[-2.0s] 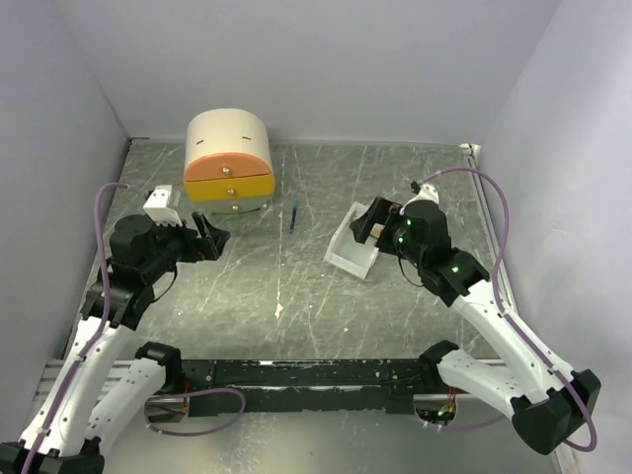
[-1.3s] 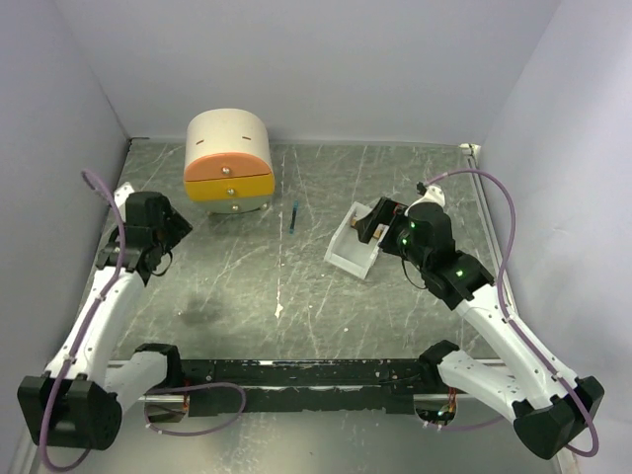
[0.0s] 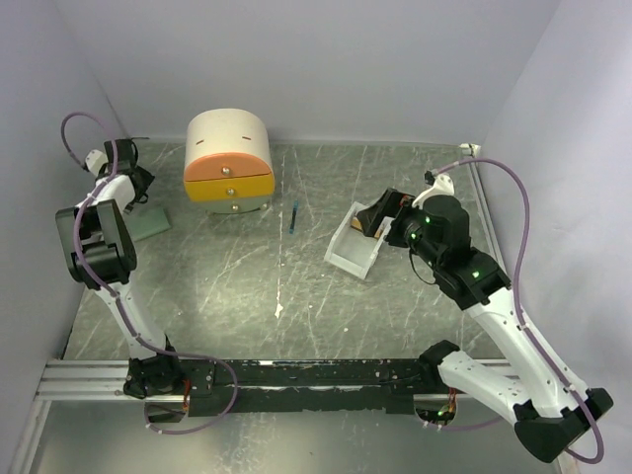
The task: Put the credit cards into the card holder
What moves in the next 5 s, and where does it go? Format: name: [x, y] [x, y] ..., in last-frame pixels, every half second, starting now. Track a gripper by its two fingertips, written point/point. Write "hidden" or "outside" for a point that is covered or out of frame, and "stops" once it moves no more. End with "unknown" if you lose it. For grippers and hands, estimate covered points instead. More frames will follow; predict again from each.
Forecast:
green card holder: [147, 225] [152, 227] [168, 239] [177, 259] [187, 278] [214, 293] [227, 297] [228, 297] [237, 298] [254, 298] [255, 298]
robot's left gripper: [130, 206]/[144, 185] [140, 217]/[153, 197] [155, 232]/[171, 214] [152, 258]/[165, 240] [169, 274]/[184, 255] [203, 286]/[222, 266] [213, 297]/[237, 280] [197, 289]/[224, 274] [220, 300]/[244, 290] [238, 303]/[252, 298] [225, 304]/[242, 298]
robot's right gripper: [360, 213]/[392, 221] [367, 215]/[399, 222] [369, 224]/[400, 231] [384, 225]/[416, 233] [382, 228]/[414, 236] [379, 230]/[411, 238] [375, 232]/[407, 240] [370, 231]/[402, 239] [368, 230]/[400, 235] [357, 237]/[387, 241] [348, 244]/[374, 247]

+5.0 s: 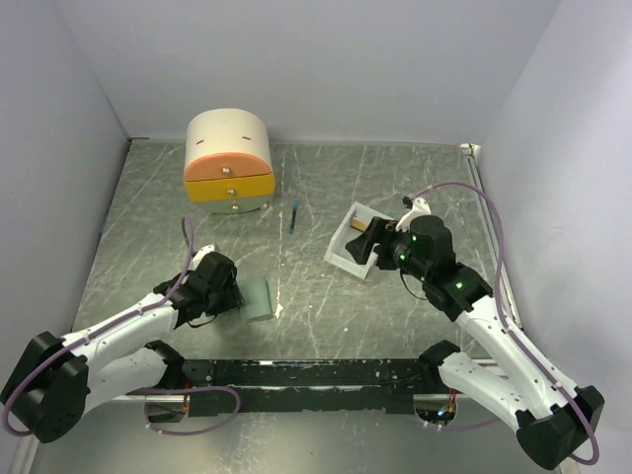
green card holder: [255, 298] [261, 296] [268, 291] [276, 285] [281, 283] [287, 281] [282, 289] [270, 287] [298, 266] [297, 261] [294, 260]
robot's left gripper: [226, 304]/[242, 298] [235, 299]/[250, 292] [247, 294]/[256, 290] [259, 287]/[259, 287] [268, 279]/[268, 279] [272, 280]/[272, 280] [265, 280]/[273, 273] [242, 259]/[262, 246] [258, 273]/[273, 267] [278, 270]/[281, 262] [277, 262]/[276, 261]
robot's right gripper: [348, 245]/[374, 247] [336, 249]/[358, 251] [319, 259]/[339, 259] [298, 279]/[315, 276] [275, 307]/[299, 290] [270, 304]/[285, 281] [279, 293]/[280, 291] [275, 294]/[277, 292] [307, 265]/[309, 265] [313, 260]/[314, 260] [307, 264]/[308, 264]

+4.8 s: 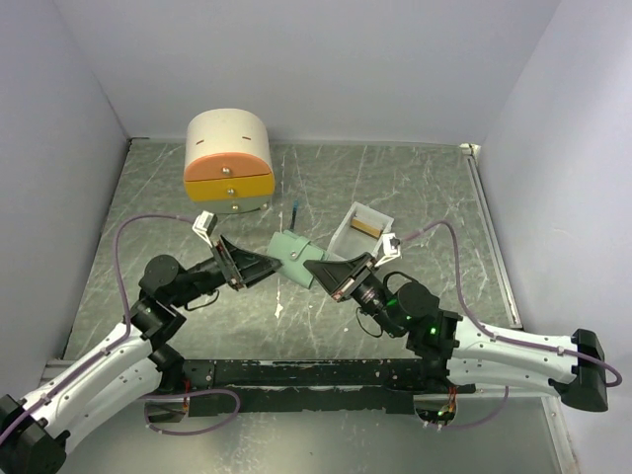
green card holder: [295, 259] [292, 260] [286, 259] [289, 271] [290, 276] [290, 276] [292, 277] [296, 288] [300, 300] [296, 304] [290, 305]
robot's left gripper: [279, 265]/[278, 260] [275, 262]/[275, 262] [271, 259]/[271, 259] [276, 270]/[276, 270] [278, 274]/[278, 274] [279, 274]/[279, 274] [278, 274]/[278, 274] [281, 278]/[282, 278] [270, 298]/[283, 294] stops
robot's right gripper: [307, 261]/[308, 261] [306, 269]/[312, 270] [315, 257]/[331, 253] [292, 272]/[306, 264] [284, 275]/[298, 267] [293, 270]/[298, 268] [301, 267]/[302, 266] [310, 279]/[311, 279] [317, 304]/[318, 304] [303, 303]/[304, 303] [302, 300]/[303, 300]

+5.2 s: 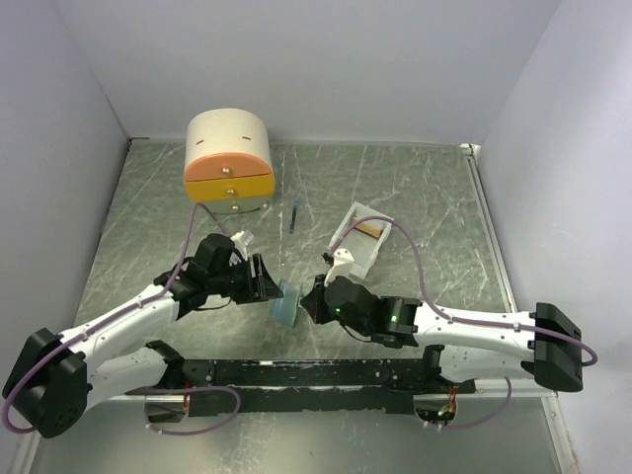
green card holder: [287, 305] [288, 307] [297, 308] [297, 308] [295, 309] [294, 311] [296, 311] stops
stack of credit cards: [366, 228] [366, 228] [366, 228] [366, 228] [365, 231] [359, 244] stops
robot's left gripper: [268, 298]/[282, 294] [265, 302]/[277, 298] [269, 303]/[273, 302] [284, 301]/[286, 301] [300, 308]/[301, 308] [309, 309]/[311, 308] [311, 309]/[312, 308] [305, 302]/[310, 301] [283, 301]/[291, 300] [262, 306]/[276, 304] [267, 313]/[274, 311]
robot's right gripper: [302, 300]/[303, 300] [331, 307]/[332, 307] [338, 312]/[339, 312] [338, 311]/[339, 311] [330, 306]/[339, 305] [302, 309]/[311, 307] [300, 313]/[309, 311] [317, 319]/[324, 317] stops

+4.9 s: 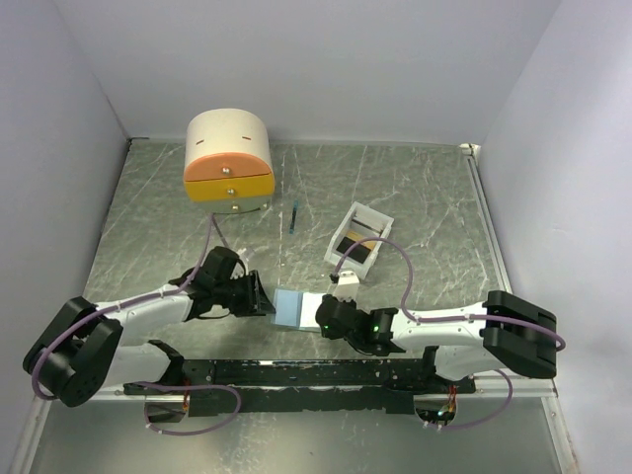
robot's right gripper: [320, 320]/[326, 319] [320, 320]/[326, 319] [320, 320]/[326, 319] [313, 313]/[320, 312] [302, 292]/[313, 289] [328, 243]/[341, 238] [351, 229]/[363, 221] [358, 227]/[367, 218] [361, 225]/[368, 218] [366, 223]/[371, 218] [367, 220]/[371, 216]

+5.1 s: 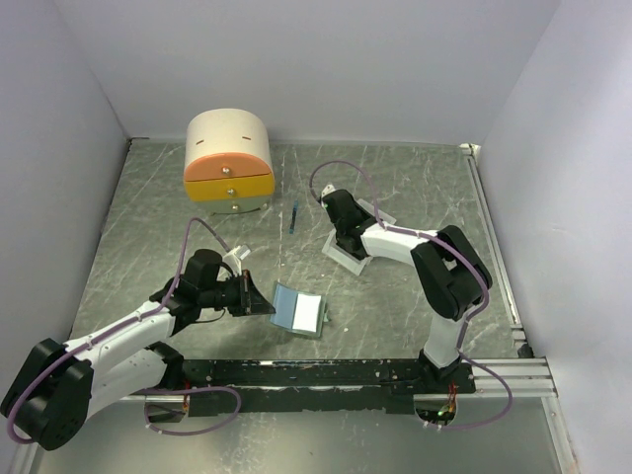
grey credit card with dark stripe: hidden hidden hidden hidden hidden hidden [310, 268] [301, 298] [303, 304] [304, 304] [306, 299]
robot's left gripper: [273, 309]/[273, 309] [273, 309]/[273, 309] [273, 309]/[273, 309] [274, 309]/[274, 309] [275, 306]/[275, 306] [273, 306]/[273, 306] [273, 305]/[273, 305] [272, 307]/[273, 306] [257, 298]/[266, 294] [263, 304]/[263, 304] [264, 307]/[264, 307]
robot's right gripper: [368, 219]/[371, 216] [368, 218]/[370, 216] [362, 218]/[363, 218] [350, 217]/[351, 216] [347, 209]/[348, 208] [334, 212]/[335, 212] [324, 245]/[324, 245] [304, 292]/[304, 292] [308, 299]/[308, 299] [308, 299]/[309, 299] [311, 292]/[312, 292]

